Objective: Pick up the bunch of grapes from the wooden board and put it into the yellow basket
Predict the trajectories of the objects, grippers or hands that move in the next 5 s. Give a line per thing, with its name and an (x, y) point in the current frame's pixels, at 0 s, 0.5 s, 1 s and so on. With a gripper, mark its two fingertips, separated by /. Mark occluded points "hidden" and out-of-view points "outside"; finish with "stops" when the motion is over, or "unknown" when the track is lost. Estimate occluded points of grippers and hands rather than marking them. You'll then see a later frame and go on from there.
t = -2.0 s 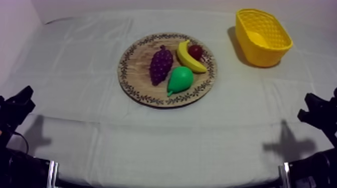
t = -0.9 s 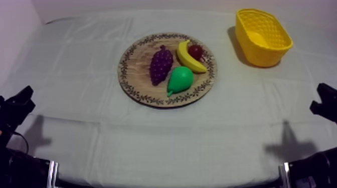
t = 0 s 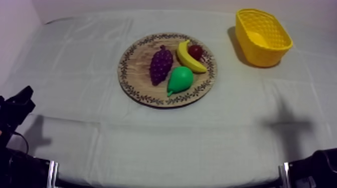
robot's right gripper: outside (306, 1)/(306, 1) (268, 1)/(268, 1) (229, 1)/(230, 1) outside (176, 13)/(177, 13) (164, 24)/(165, 24) (164, 35)/(164, 35) (148, 48)/(181, 40) (145, 53)/(181, 43) (144, 61)/(178, 52)

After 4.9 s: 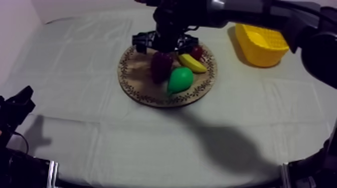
purple bunch of grapes: (161, 65) (161, 65) (161, 65) (160, 65) (161, 61) (168, 51) (206, 42) (251, 37) (279, 32) (274, 20) (265, 23)
robot's right gripper: (144, 60)/(178, 51) (145, 63)/(177, 55) (145, 69)/(175, 59) (147, 71)/(170, 63) (148, 68)/(171, 61) (156, 57)/(179, 50) (184, 47)/(208, 41) (239, 34)/(263, 33) (271, 36)/(293, 38) (264, 16)/(285, 19) (250, 21)/(269, 23)

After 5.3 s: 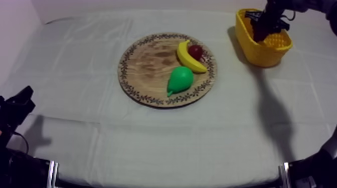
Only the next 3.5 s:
purple bunch of grapes: (261, 30) (259, 34) (257, 38) (255, 41) stops
robot's right gripper: (249, 30)/(268, 31) (251, 28)/(277, 32) (265, 22)/(293, 27) (292, 36)/(312, 40) (300, 75)/(308, 74) (309, 92)/(309, 92) (312, 95)/(313, 95) (308, 102)/(308, 102)

